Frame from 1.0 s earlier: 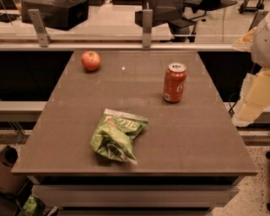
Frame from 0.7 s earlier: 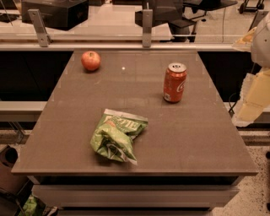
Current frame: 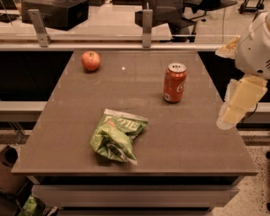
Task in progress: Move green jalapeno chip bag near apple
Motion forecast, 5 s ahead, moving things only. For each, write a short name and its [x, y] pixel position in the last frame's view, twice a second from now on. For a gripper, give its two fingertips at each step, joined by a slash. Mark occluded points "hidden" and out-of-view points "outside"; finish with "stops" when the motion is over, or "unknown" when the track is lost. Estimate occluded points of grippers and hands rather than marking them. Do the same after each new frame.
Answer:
green jalapeno chip bag: [118, 135] [118, 135] [118, 135] [118, 135] [118, 135] [116, 134] [116, 133] [111, 134] [105, 138] [102, 138] [101, 139]
robot gripper: [216, 53]/[224, 127] [192, 65]/[200, 137] [168, 78]/[175, 151] [146, 89]/[149, 160] [128, 97]/[127, 166] [118, 104]/[118, 172] [112, 108]/[111, 175] [108, 117]/[107, 160] [105, 131]/[105, 150] [105, 136]/[104, 148] [105, 138]/[104, 147]

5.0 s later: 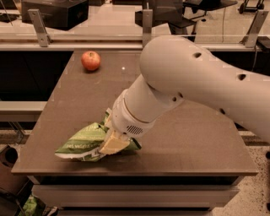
green jalapeno chip bag: [101, 139] [106, 130] [110, 113] [112, 93] [116, 72] [118, 52] [118, 41] [118, 37] [120, 41] [119, 44] [116, 48]
robot gripper: [105, 138]/[104, 147] [109, 126]/[108, 135] [114, 108]/[113, 116] [116, 89]/[115, 97] [119, 69]/[118, 76] [121, 50]/[120, 57] [121, 39]/[120, 46] [121, 36]/[120, 42] [123, 39]/[121, 45] [122, 43]/[121, 49] [119, 46]/[118, 52]

